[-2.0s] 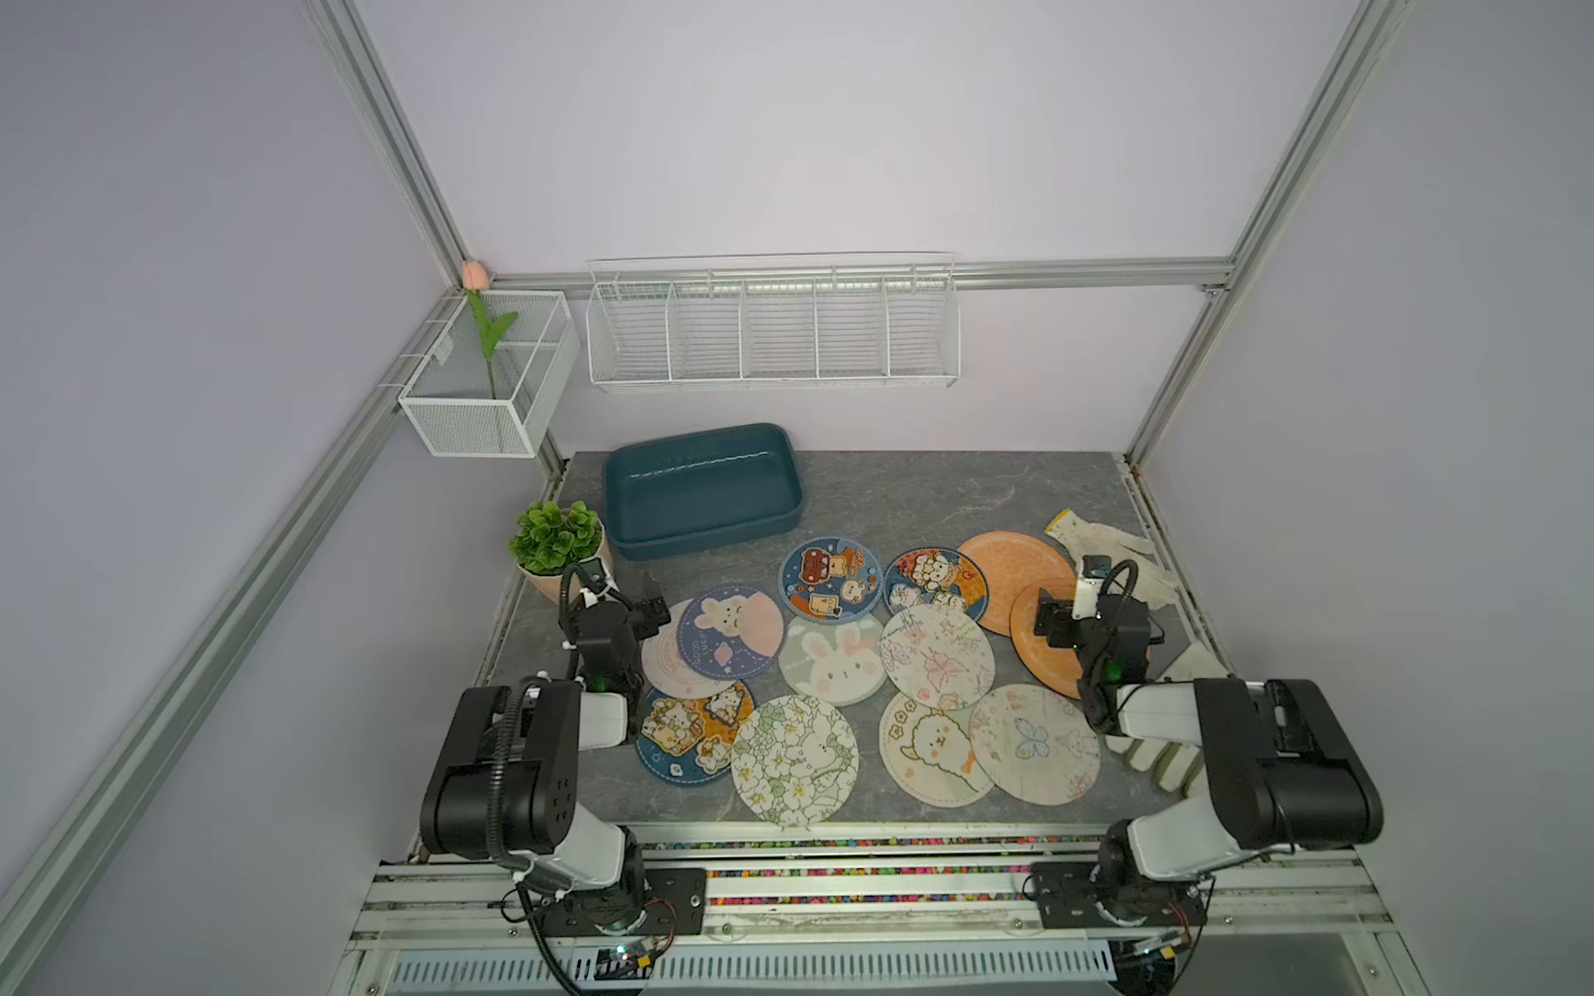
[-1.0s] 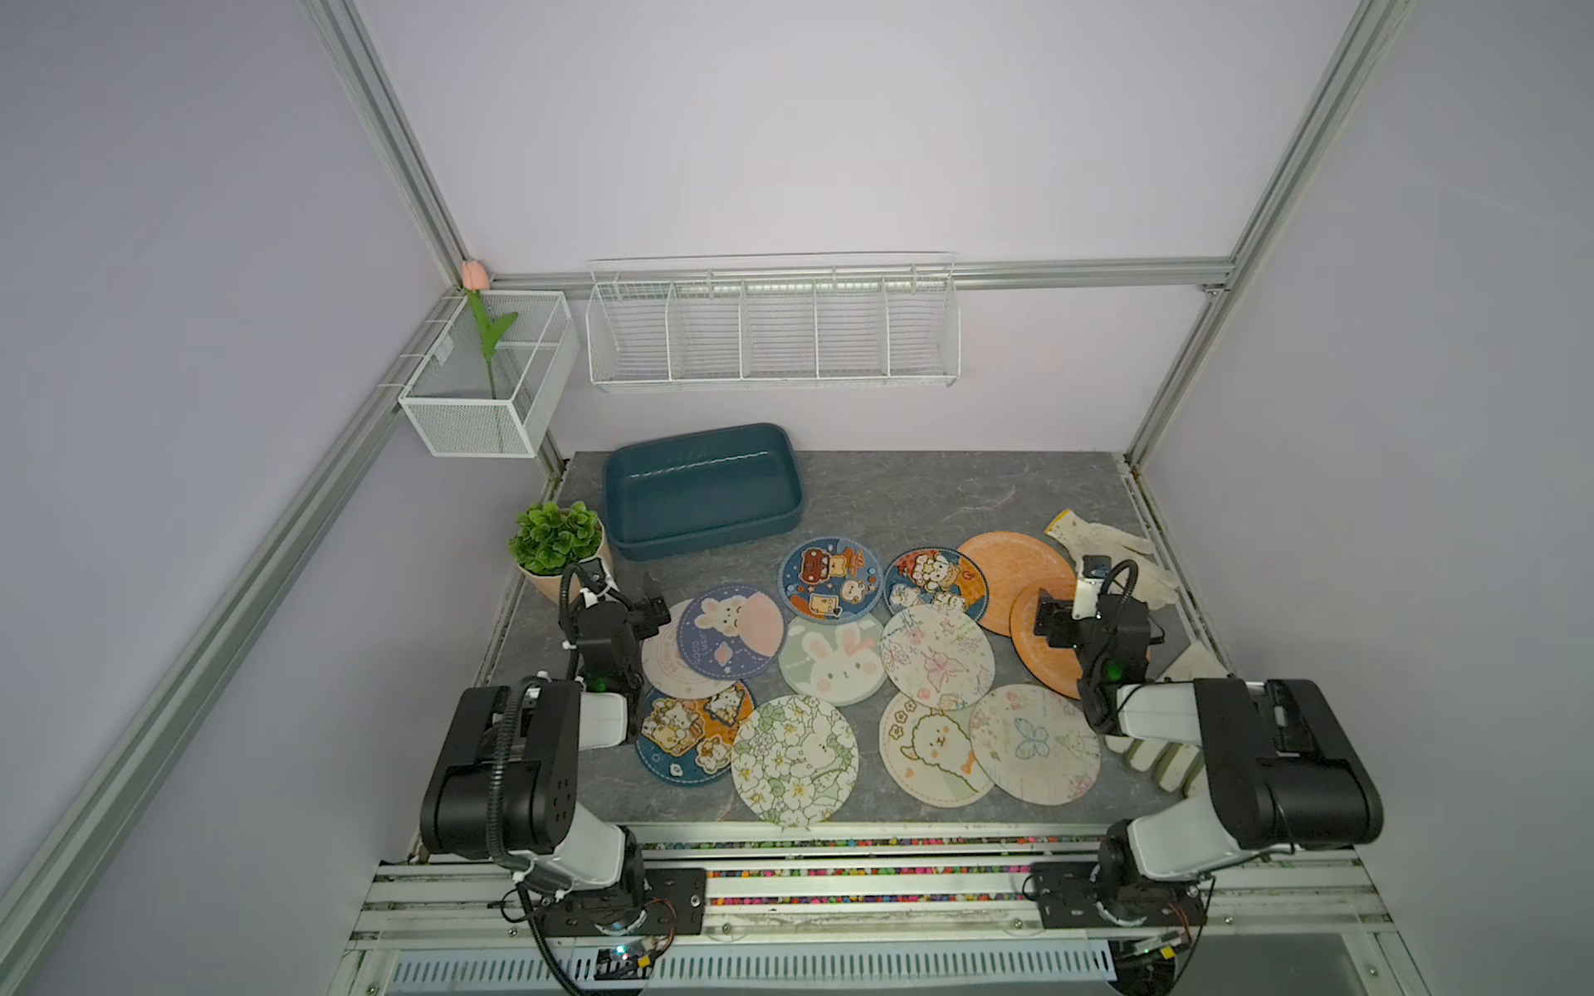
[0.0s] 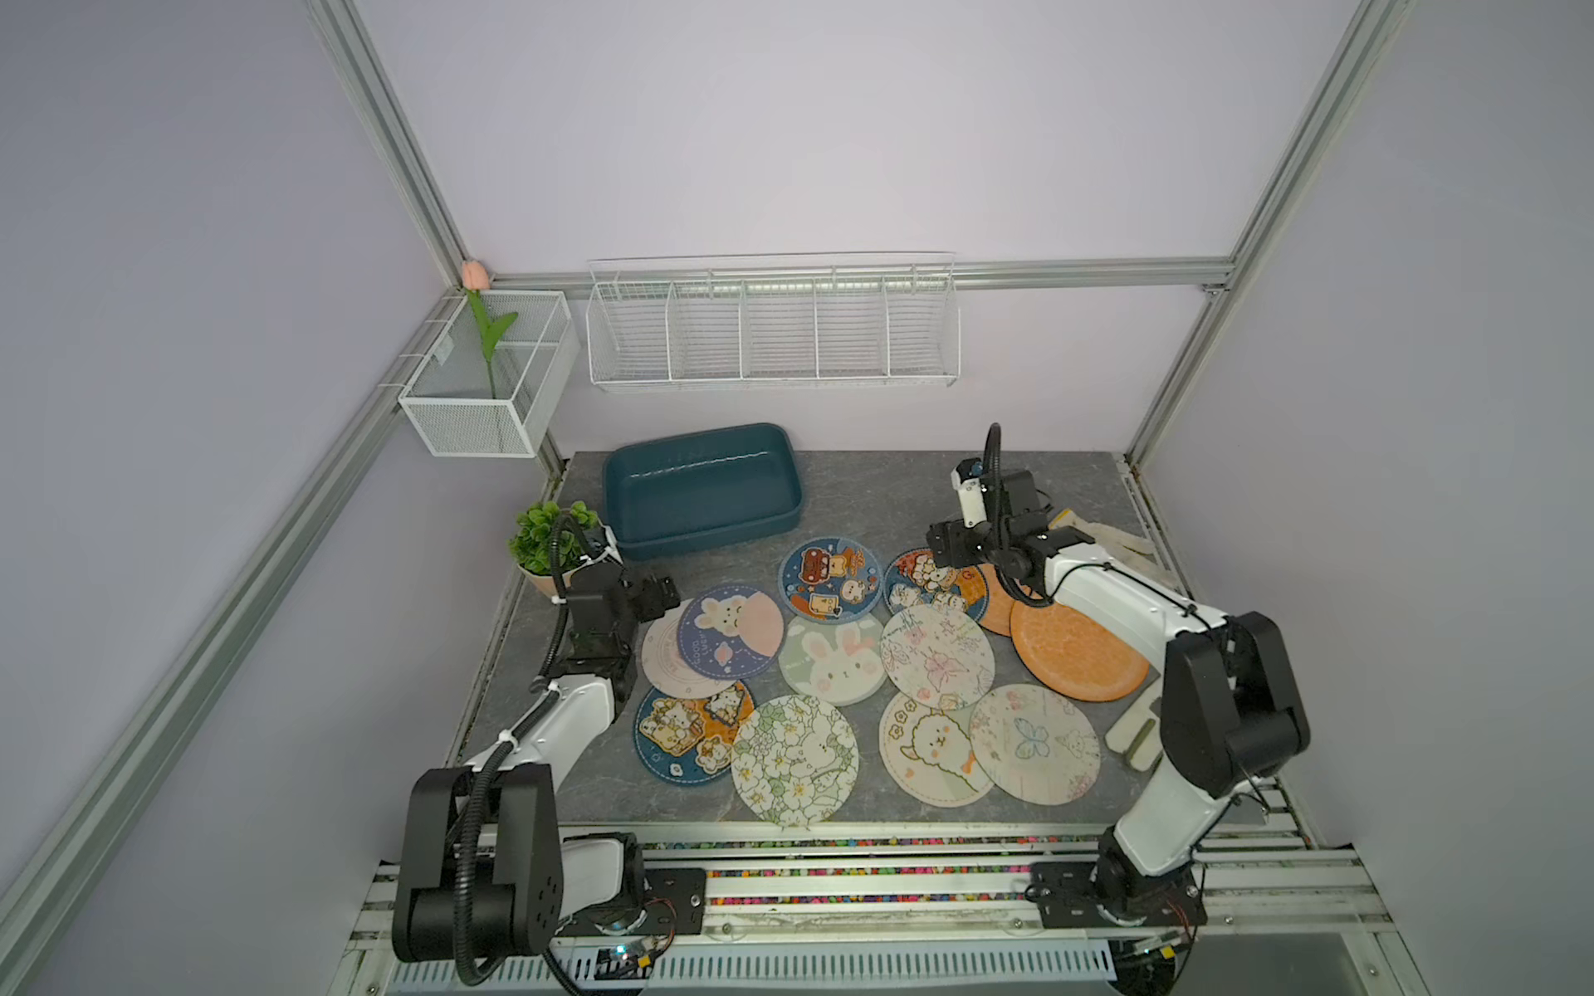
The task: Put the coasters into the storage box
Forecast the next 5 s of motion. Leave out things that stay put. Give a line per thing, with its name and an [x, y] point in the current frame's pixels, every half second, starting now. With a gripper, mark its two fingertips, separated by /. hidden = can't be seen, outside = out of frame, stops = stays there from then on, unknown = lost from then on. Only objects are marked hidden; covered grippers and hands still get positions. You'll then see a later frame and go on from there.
teal storage box: [702, 488] [702, 488] [702, 488] [702, 488] [711, 490] [722, 493] [745, 489] [782, 483] [804, 478] [813, 478] [817, 481]
robot's left gripper: [601, 579]/[662, 563] [621, 582]/[680, 565] [629, 582]/[687, 564] [629, 584]/[687, 567] [629, 587]/[687, 570] [627, 588]/[685, 570] [623, 581]/[681, 561] [623, 586]/[681, 565] [632, 579]/[690, 559] [654, 571]/[711, 554] [720, 554]/[766, 541]
robot's right gripper: [929, 537]/[977, 529] [853, 529]/[897, 529] [801, 509]/[843, 512] [783, 492]/[829, 496] [795, 498]/[841, 502] [815, 499]/[857, 505] [840, 497]/[884, 506] [879, 492]/[922, 502] [899, 502]/[946, 513] [904, 499]/[952, 507] [895, 519]/[948, 526]

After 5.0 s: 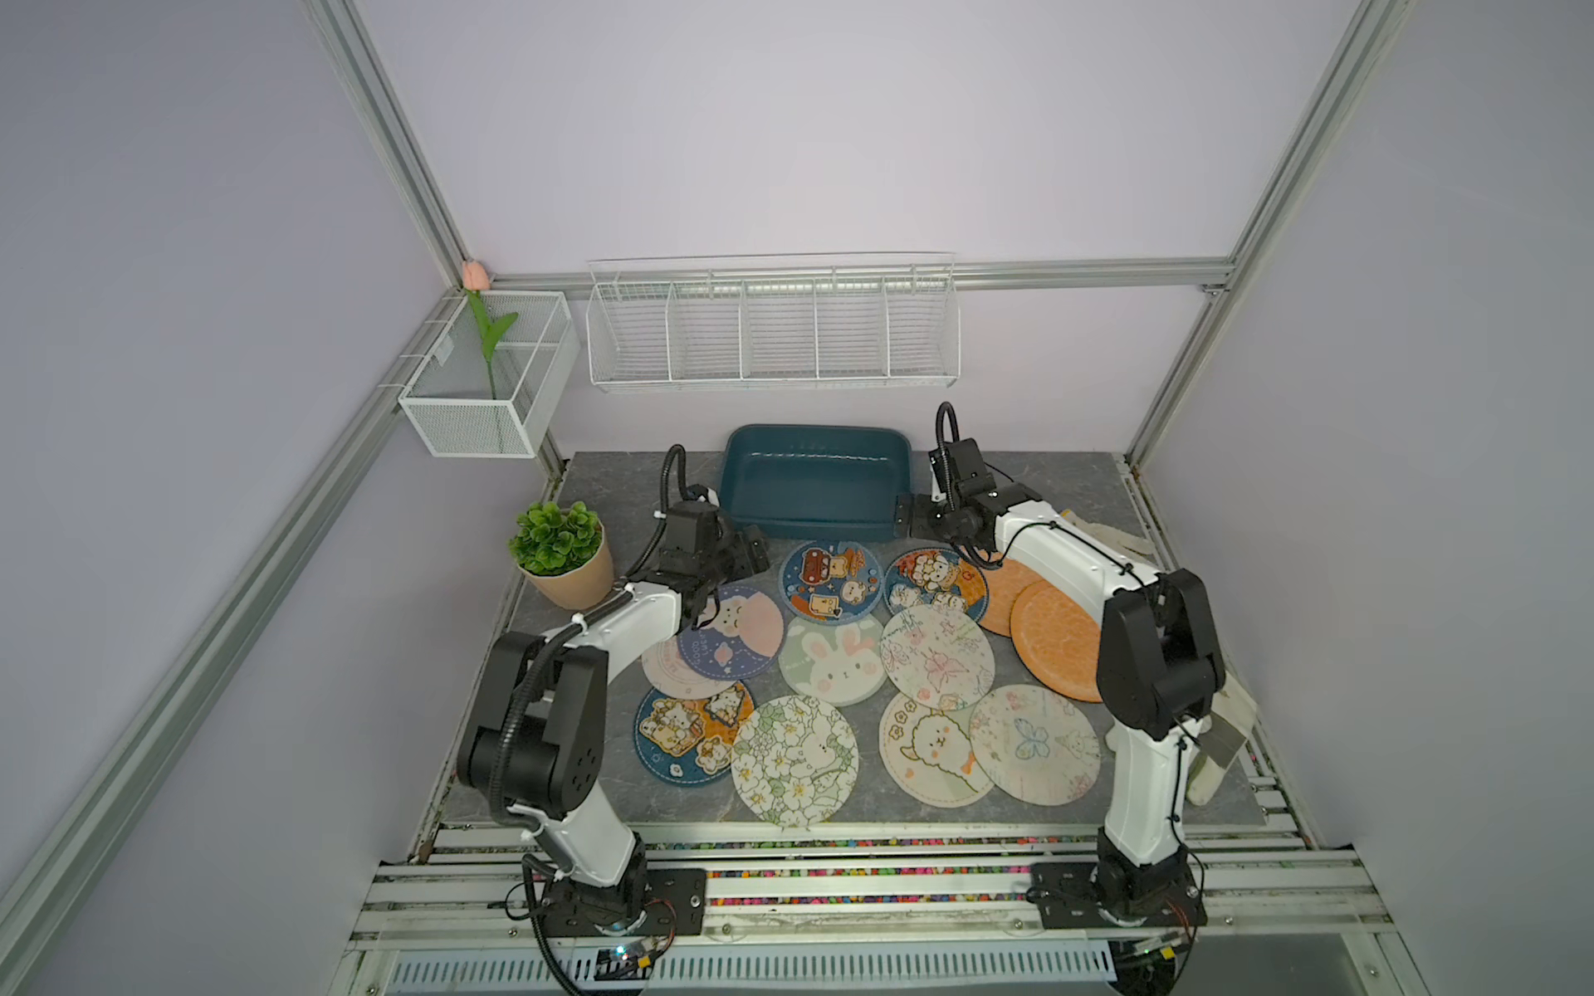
blue cartoon coaster with brown bear: [832, 580] [832, 580] [829, 580] [829, 580] [829, 580] [829, 580] [824, 578] [814, 540] [785, 505] [800, 484] [825, 497]
robot's left gripper: [720, 554]/[766, 541] [761, 568]/[791, 559] [777, 577]/[801, 570] [782, 579]/[805, 573] [783, 579]/[804, 573] [784, 578]/[807, 572] [769, 574]/[799, 561] [745, 574]/[779, 557] [738, 583]/[774, 565] stops
robot's right gripper: [895, 519]/[948, 526] [858, 582]/[904, 587] [850, 603]/[893, 609] [846, 599]/[885, 606] [845, 594]/[875, 601] [858, 598]/[861, 599] [851, 582]/[853, 582] [831, 527]/[833, 527] [800, 497]/[802, 498] [807, 471]/[809, 471] [851, 495]/[853, 496]

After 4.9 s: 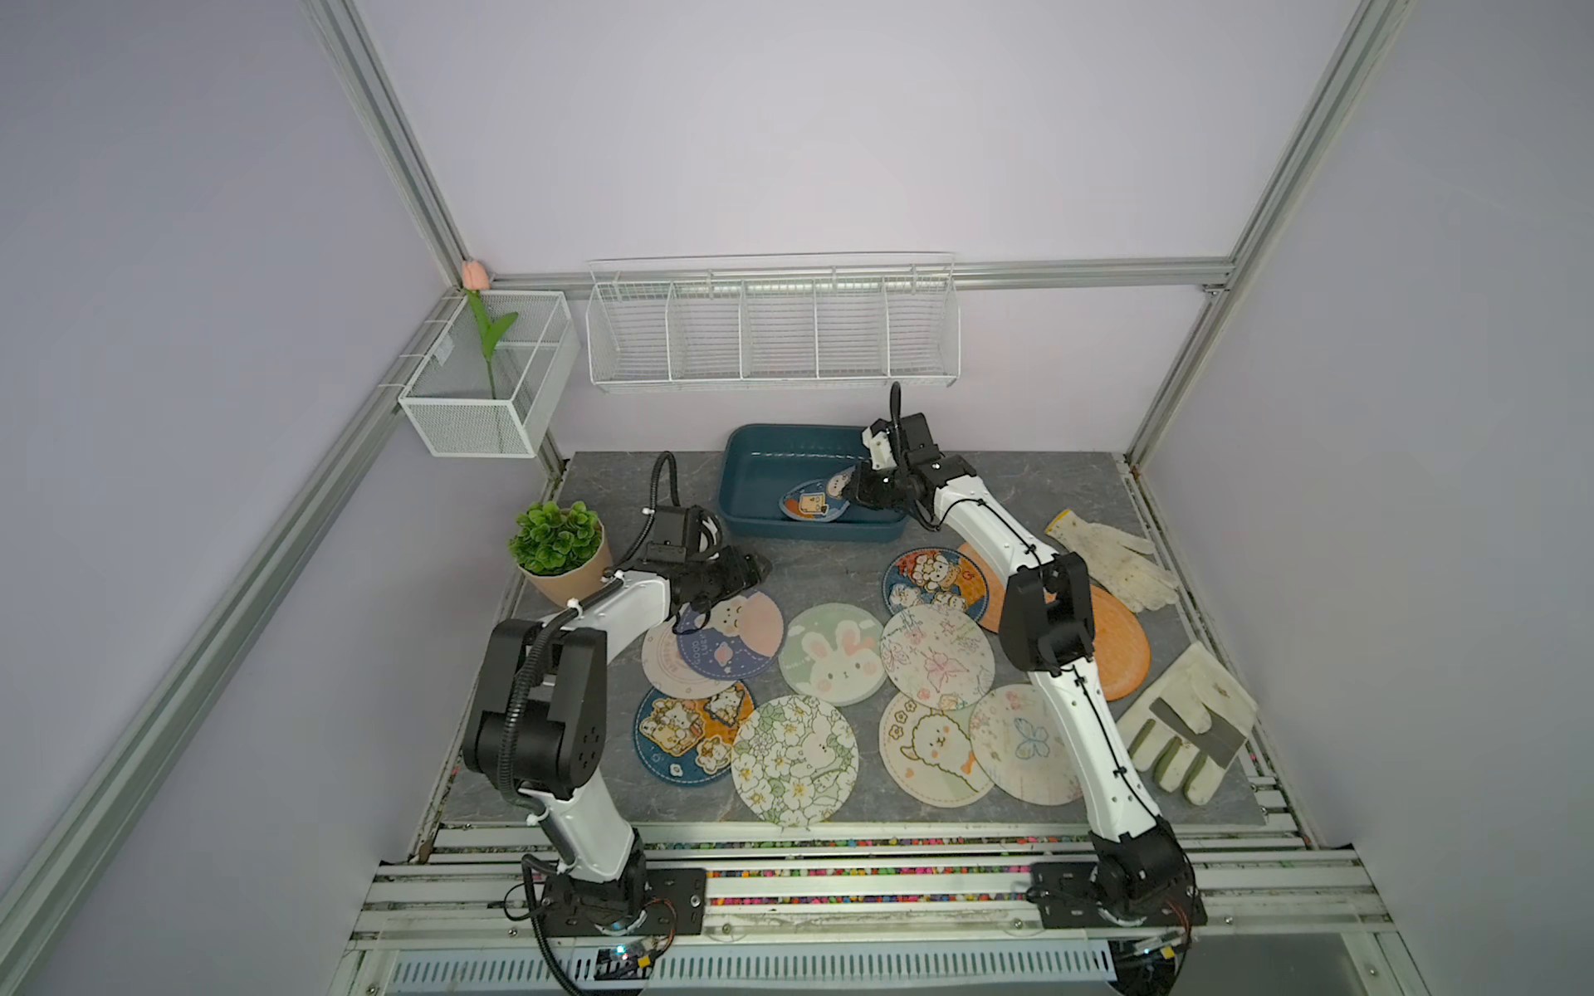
blue and orange cartoon coaster: [936, 585] [936, 585] [936, 585] [936, 585] [936, 585] [936, 585] [933, 585] [927, 585] [944, 560] [924, 505] [886, 481]
robot's right gripper: [843, 492]/[844, 492] [854, 498]/[881, 505] [862, 505]/[899, 514] [913, 535]/[950, 546] [962, 579]/[998, 591] [960, 587]/[994, 598] [957, 589]/[983, 597] [965, 595]/[968, 596] [974, 558]/[977, 559] [937, 511]/[940, 511] [895, 466]/[897, 467]

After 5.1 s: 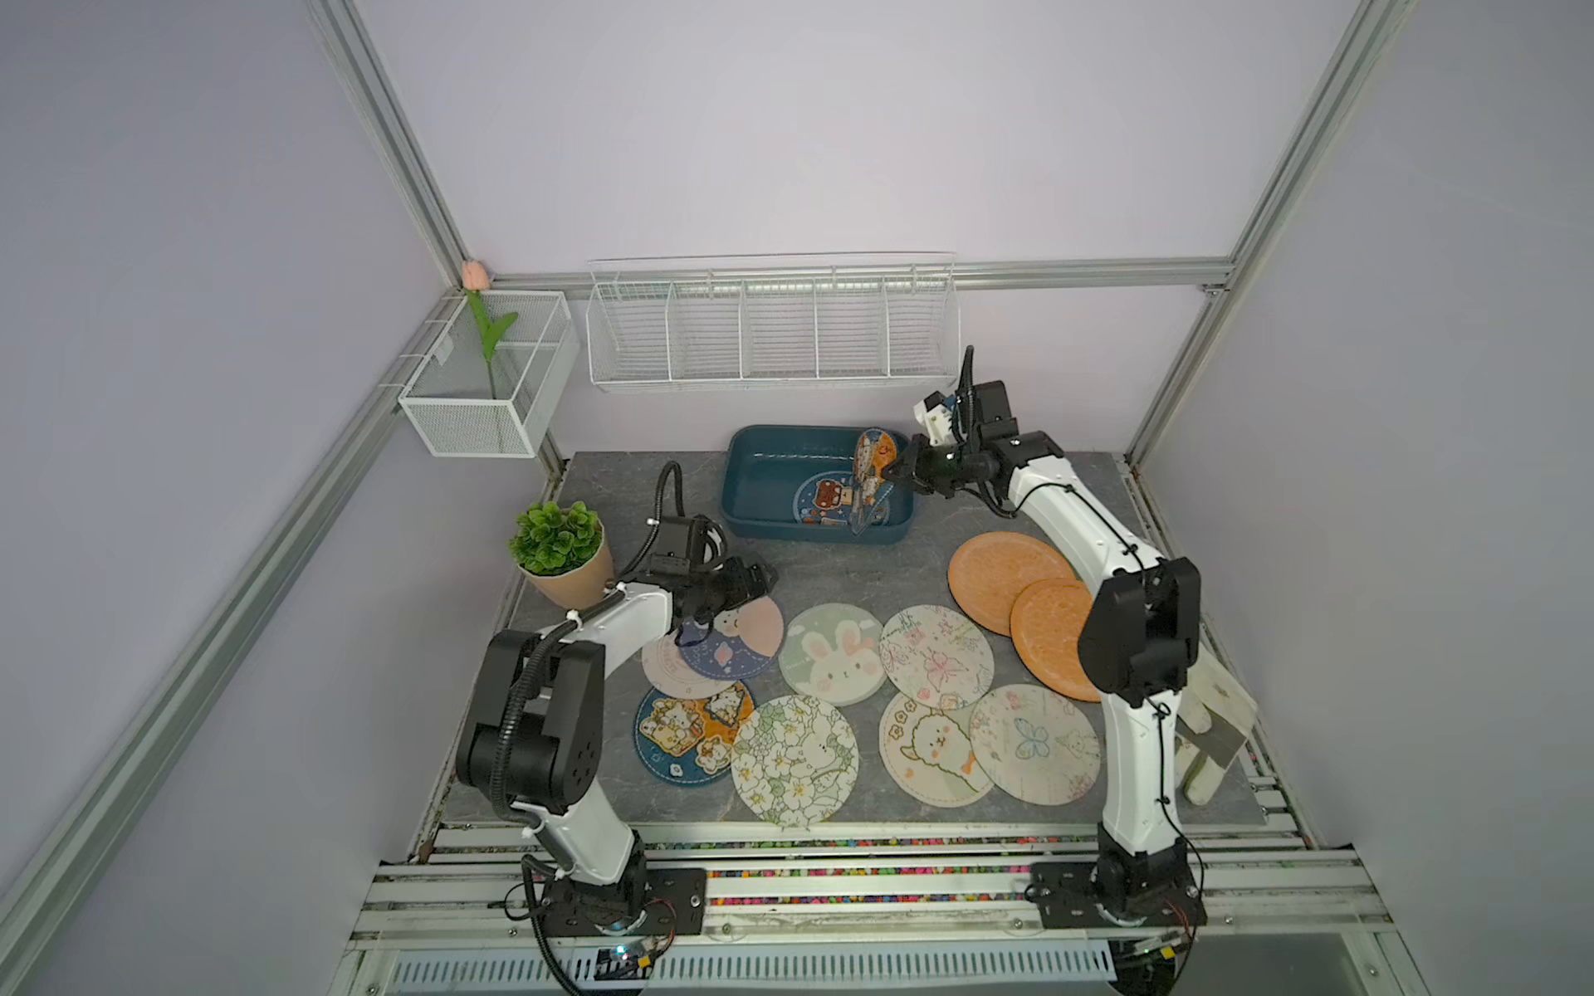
teal storage box: [819, 483] [819, 483] [819, 483] [819, 485] [819, 486] [820, 486] [826, 492] [833, 508] [837, 521] stops
blue cartoon coaster with brown bear: [842, 503] [842, 503] [842, 503] [842, 503] [842, 503] [842, 503] [846, 513] [851, 531] [854, 544] stops
blue and orange cartoon coaster: [874, 478] [834, 468] [850, 489] [858, 501] [859, 504] [860, 506] [867, 516] [876, 535] [879, 549] stops
robot's left gripper: [733, 597]/[776, 576] [727, 599]/[770, 577] [725, 599]/[769, 577] [725, 598]/[769, 575] [724, 598]/[769, 576] [724, 599]/[768, 576] [723, 601]/[768, 578] [723, 602]/[768, 579] [722, 599]/[768, 576] [709, 610]/[756, 586] [674, 626]/[717, 600]
robot's right gripper: [882, 473]/[883, 474] [829, 465]/[830, 466] [873, 491]/[876, 493] [870, 490]/[901, 502] [853, 499]/[889, 505] [844, 505]/[881, 509] [844, 523]/[888, 524] [849, 554]/[890, 552] [855, 573]/[894, 568] [852, 567]/[896, 565] [777, 592]/[822, 588]

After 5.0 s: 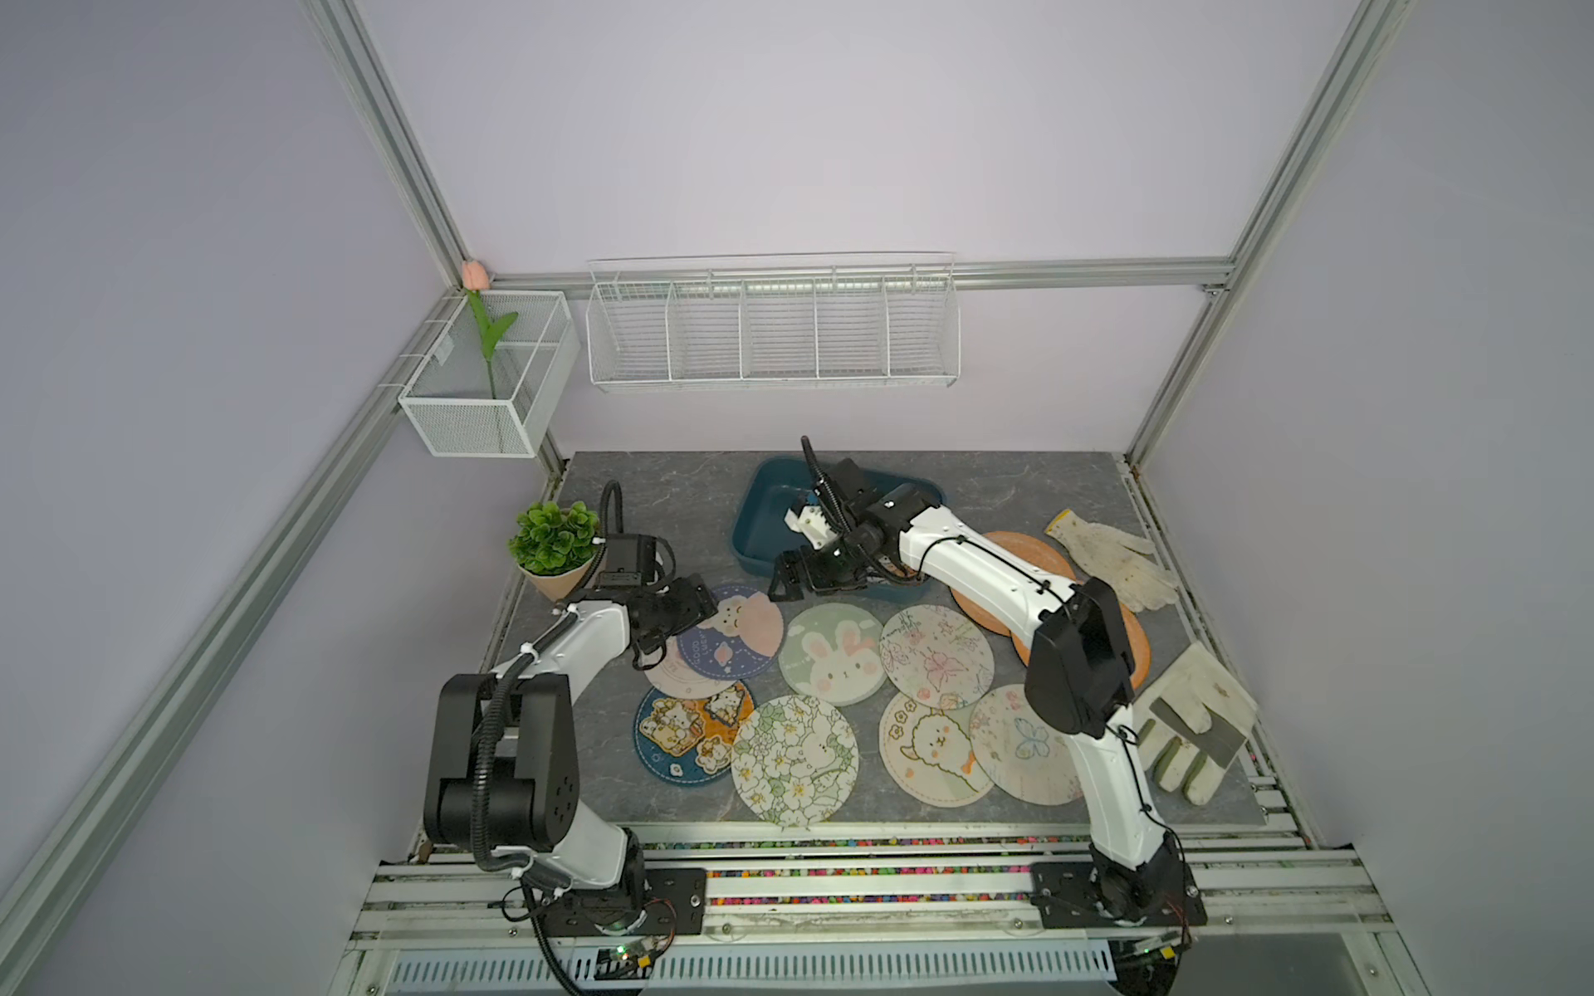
purple bunny coaster: [730, 632] [730, 632] [729, 632] [729, 631] [728, 631] [725, 619] [719, 584] [762, 519] [815, 492] [848, 506] [838, 523]
robot's left gripper: [673, 627]/[716, 601] [675, 635]/[710, 615] [678, 643]/[709, 626] [680, 642]/[707, 626] [687, 639]/[707, 627] [699, 630]/[701, 629] [702, 584]/[703, 583] [743, 489]/[745, 488] [830, 468]/[832, 468] [861, 487]/[863, 486] [796, 513]/[814, 509]
robot's right gripper: [772, 596]/[817, 592] [755, 636]/[797, 630] [755, 641]/[793, 635] [753, 636]/[785, 632] [750, 632]/[777, 629] [744, 633]/[779, 629] [770, 617]/[810, 616] [816, 614]/[857, 618] [858, 601]/[899, 608] [876, 600]/[918, 610] [879, 599]/[922, 608]

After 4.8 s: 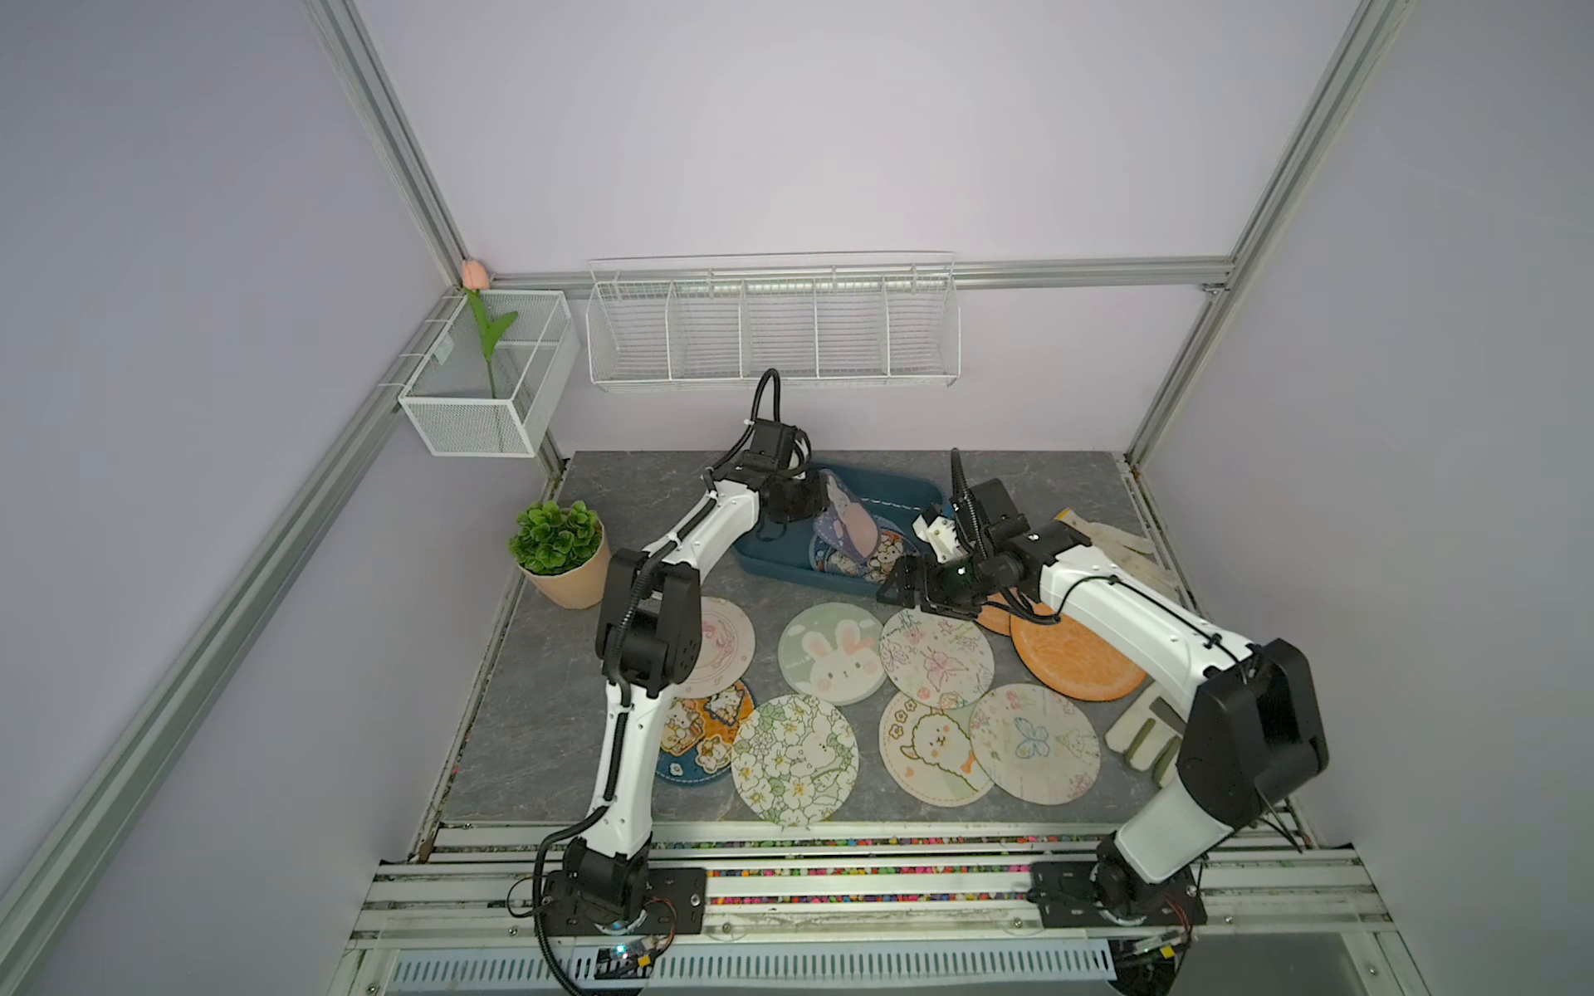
robot's left gripper: [829, 502]/[831, 502] [776, 528]/[814, 520] [773, 527]/[815, 516] [773, 555]/[815, 542] [771, 568]/[813, 553] [770, 572]/[812, 557] [770, 571]/[812, 556] [799, 609]/[844, 599] [829, 640]/[873, 634] [844, 638]/[884, 635] [859, 635]/[894, 634]
robot's right gripper: [878, 599]/[921, 608] [891, 598]/[935, 609] [904, 620]/[949, 631] [951, 652]/[994, 662] [961, 667]/[1002, 675] [957, 671]/[991, 677] [955, 666]/[970, 669] [937, 656]/[962, 663] [955, 660]/[987, 667] [950, 654]/[986, 662] [944, 652]/[980, 661]

